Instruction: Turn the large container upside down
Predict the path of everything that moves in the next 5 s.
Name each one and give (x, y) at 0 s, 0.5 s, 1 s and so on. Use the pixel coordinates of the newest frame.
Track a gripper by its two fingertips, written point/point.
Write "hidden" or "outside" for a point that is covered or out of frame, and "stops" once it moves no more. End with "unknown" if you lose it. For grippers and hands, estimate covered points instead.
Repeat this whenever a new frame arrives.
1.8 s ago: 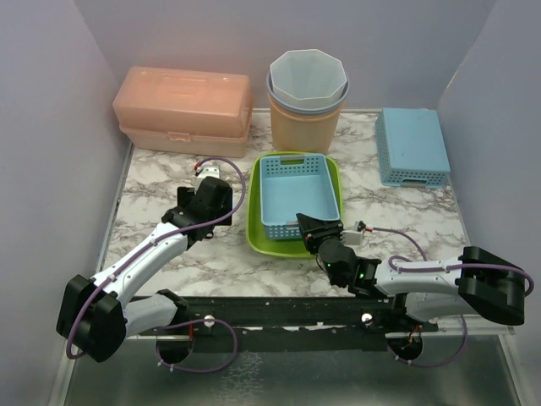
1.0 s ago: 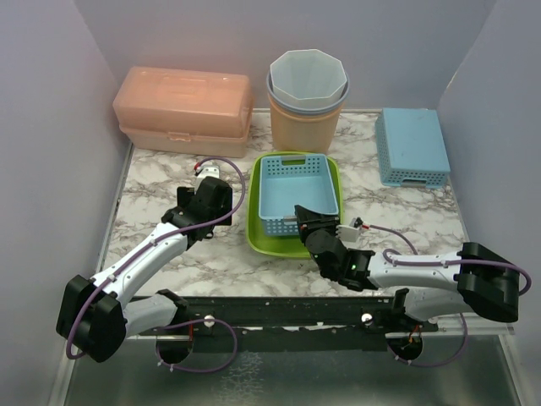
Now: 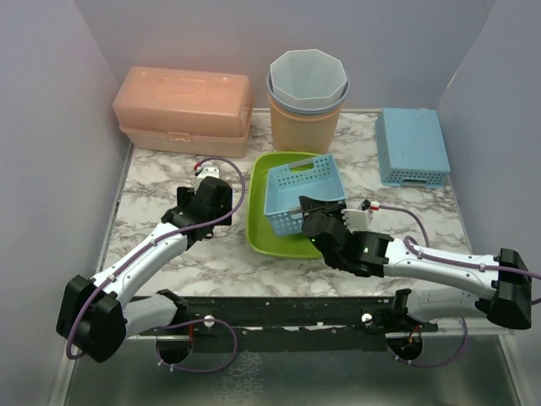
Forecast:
blue perforated basket: (304, 195) (319, 189) (335, 175) (360, 159) (373, 159) (371, 171) (368, 182) (356, 191) (336, 199) (327, 214) (329, 209)
large green tub: (294, 206) (294, 206) (294, 206) (294, 206) (294, 206) (294, 206) (294, 206) (266, 206) (240, 206) stops
robot's left gripper: (190, 212)/(221, 212) (190, 212)/(221, 212) (190, 211)/(221, 211) (190, 211)/(221, 211) (190, 211)/(221, 212) (192, 212)/(222, 212) (229, 209)/(256, 208) (194, 223)/(221, 214) (161, 223)/(188, 208) (165, 215)/(193, 200) (169, 215)/(196, 200)
robot's right gripper: (304, 197)/(304, 200) (315, 197)/(317, 199) (328, 186)/(330, 188) (349, 177)/(352, 178) (378, 183)/(382, 183) (376, 201)/(380, 200) (366, 203)/(370, 202) (350, 206)/(353, 204) (325, 227)/(327, 224) (322, 266)/(322, 261) (322, 277)/(325, 252)

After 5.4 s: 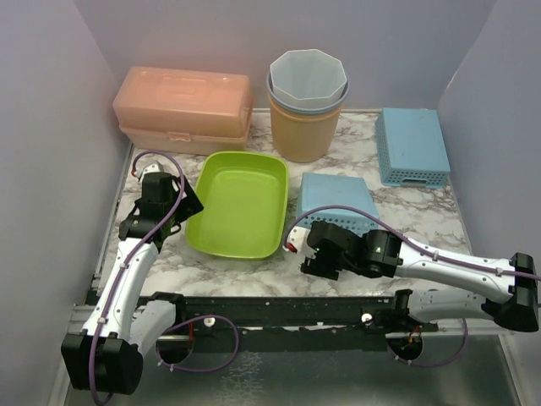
blue perforated basket: (336, 206) (331, 200) (335, 206) (334, 208) (334, 208) (347, 220) (358, 228) (365, 233) (374, 233) (381, 233) (383, 233)
robot's right gripper: (322, 263)/(329, 237) (312, 246)/(322, 223) (307, 220)/(332, 202) (299, 188)/(328, 187) (298, 180)/(326, 179) (317, 198)/(343, 201) (334, 212)/(360, 216) (301, 215)/(327, 215) (317, 230)/(342, 231) (308, 219)/(333, 220) (313, 202)/(337, 204)

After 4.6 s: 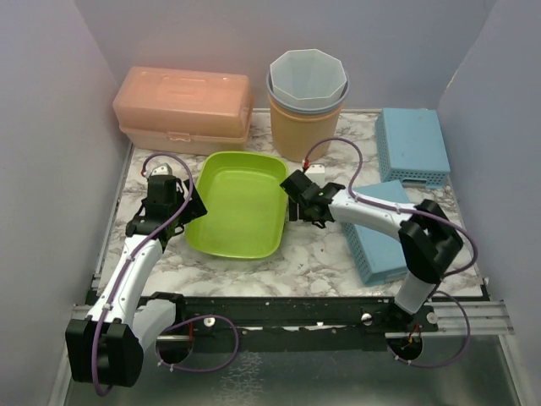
blue perforated basket: (383, 233) (383, 233) (397, 230) (408, 230) (424, 230) (418, 230) (424, 229) (429, 227) (433, 227) stops
robot's right gripper: (300, 213)/(324, 213) (321, 208)/(345, 210) (330, 208)/(355, 210) (345, 229)/(372, 237) (353, 225)/(379, 234) (347, 204)/(372, 211) (364, 195)/(388, 205) (352, 191)/(376, 199) (371, 224)/(394, 241) (361, 217)/(381, 231) (318, 214)/(333, 222)

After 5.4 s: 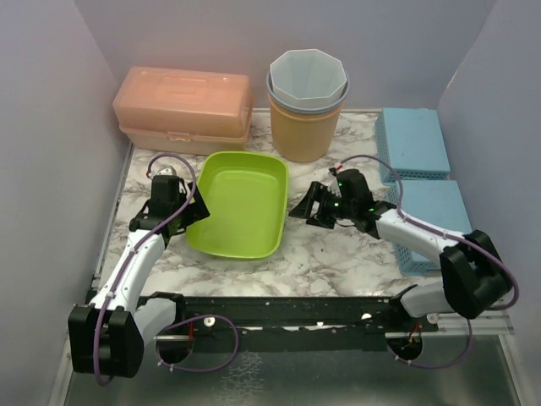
large green tub: (238, 206) (238, 205) (238, 200) (253, 202) (277, 215) (281, 218) (280, 217) (279, 216) (271, 213) (265, 227) (260, 242)
robot's right gripper: (290, 215)/(305, 222) (273, 217)/(279, 223) (275, 221)/(276, 223) (289, 224)/(290, 225) (321, 239)/(324, 240) (316, 239)/(326, 244) (315, 237)/(319, 243) (322, 224)/(324, 230) (315, 221)/(315, 222) (311, 235)/(312, 235) (307, 242)/(309, 245)

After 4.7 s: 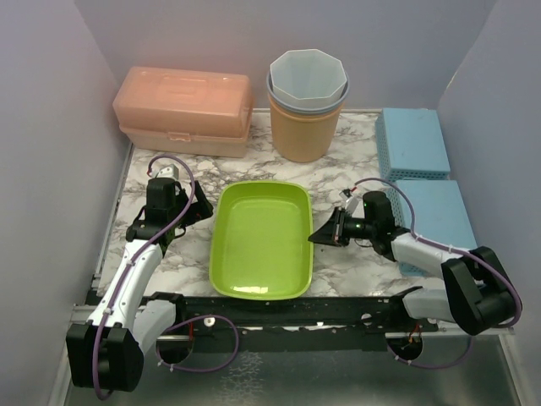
large green tub: (261, 240) (260, 244) (257, 243) (267, 232) (279, 220) (283, 219) (274, 228) (266, 225) (266, 223) (272, 212) (296, 214)
robot's left gripper: (185, 215)/(211, 206) (185, 216)/(212, 207) (185, 216)/(212, 207) (178, 213)/(205, 203) (176, 213)/(204, 203) (180, 213)/(207, 204) (214, 225)/(234, 219) (224, 226)/(228, 225) (220, 225)/(227, 223) (196, 212)/(222, 205) (179, 215)/(205, 205)
robot's right gripper: (310, 239)/(310, 240) (306, 244)/(307, 246) (306, 243)/(306, 243) (316, 227)/(316, 227) (326, 215)/(326, 215) (330, 207)/(330, 207) (323, 227)/(323, 227) (310, 229)/(312, 231) (308, 232)/(309, 232) (320, 212)/(320, 212) (338, 199)/(338, 199)

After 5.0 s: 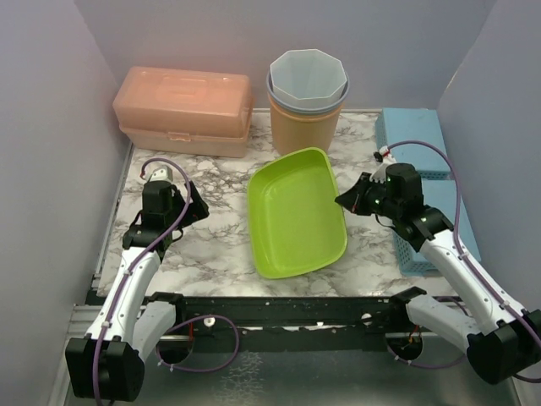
large green tub: (296, 214) (295, 217) (283, 222) (286, 219) (306, 206) (304, 203) (302, 200) (310, 206) (312, 216) (308, 226) (303, 237)
robot's left gripper: (179, 215)/(205, 205) (179, 217)/(205, 206) (175, 217)/(202, 205) (175, 217)/(202, 206) (180, 219)/(206, 208) (179, 219)/(206, 208) (172, 217)/(199, 205) (169, 216)/(196, 203) stops
robot's right gripper: (338, 199)/(339, 199) (347, 188)/(347, 188) (313, 197)/(313, 197) (315, 191)/(315, 191) (322, 173)/(322, 173) (304, 176)/(304, 176) (282, 190)/(282, 190) (282, 215)/(282, 215) (280, 233)/(280, 233) (277, 250)/(277, 250) (274, 268)/(274, 268)

